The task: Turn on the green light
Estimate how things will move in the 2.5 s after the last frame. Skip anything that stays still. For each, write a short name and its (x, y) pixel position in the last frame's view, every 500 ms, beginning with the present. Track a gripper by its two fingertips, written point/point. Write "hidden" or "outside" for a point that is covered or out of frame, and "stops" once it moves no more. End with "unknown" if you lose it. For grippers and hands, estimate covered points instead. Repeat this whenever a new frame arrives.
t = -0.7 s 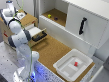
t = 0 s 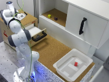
gripper: (15, 23)/(15, 23) (16, 20)/(16, 20) (18, 19)/(16, 21) (22, 19)/(16, 22) (27, 21)/(21, 23) (34, 22)/(28, 23)

